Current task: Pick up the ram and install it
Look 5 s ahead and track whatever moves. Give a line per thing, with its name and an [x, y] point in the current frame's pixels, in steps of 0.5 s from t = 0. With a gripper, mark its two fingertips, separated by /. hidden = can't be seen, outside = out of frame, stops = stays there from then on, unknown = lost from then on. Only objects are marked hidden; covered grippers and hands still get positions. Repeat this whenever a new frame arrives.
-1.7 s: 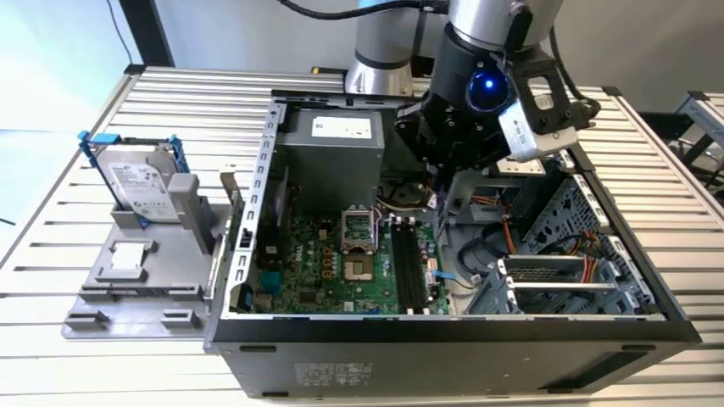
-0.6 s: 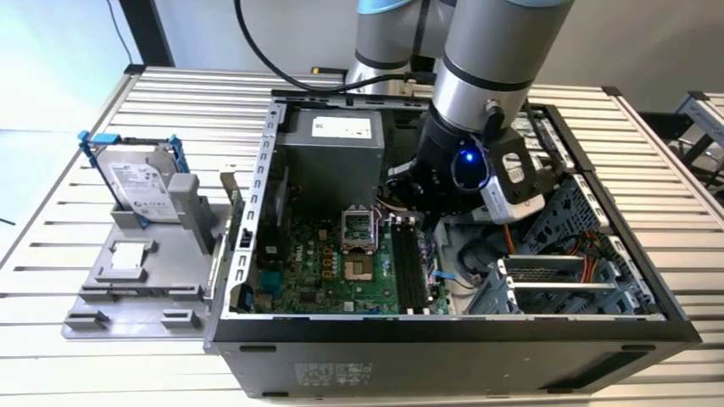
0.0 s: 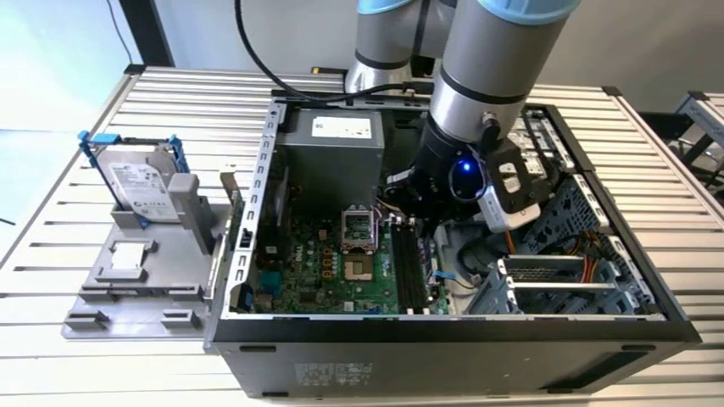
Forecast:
RAM stick: [427, 243] [425, 247] [424, 251] [424, 254] [424, 255] [424, 256] [423, 259] [422, 261] stops
gripper: [425, 233]/[425, 233] [425, 237]/[425, 237] [423, 241]/[423, 241] [423, 245]/[423, 245] [422, 248]/[422, 248] [422, 248]/[422, 248] [420, 250]/[420, 250] [421, 253]/[421, 253] stops

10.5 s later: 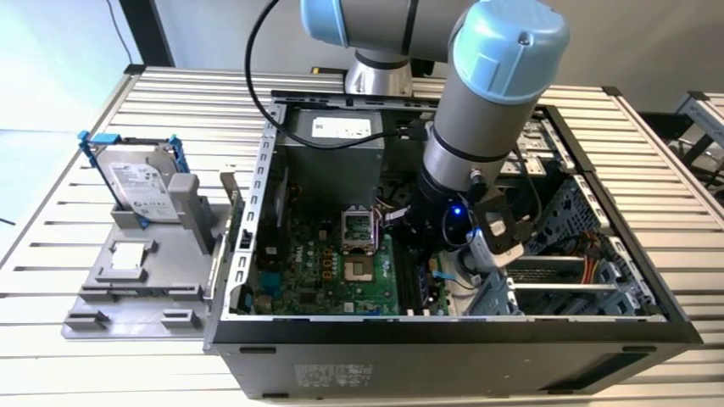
gripper: [420, 260]/[420, 260] [420, 260]/[420, 260] [453, 258]/[392, 255] [462, 244]/[397, 241] [428, 247]/[428, 247] stops

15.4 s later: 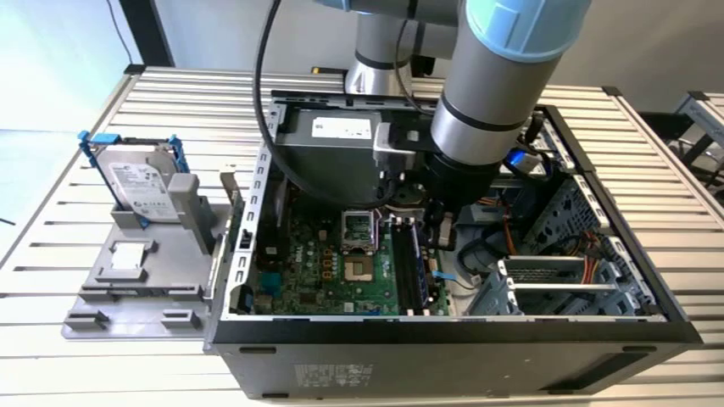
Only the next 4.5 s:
gripper: [426, 242]/[426, 242] [425, 243]/[425, 243] [425, 243]/[425, 243] [424, 243]/[424, 243] [424, 243]/[424, 243] [424, 245]/[424, 245] [424, 246]/[424, 246] [424, 249]/[424, 249] [423, 255]/[423, 255] [422, 259]/[422, 259]

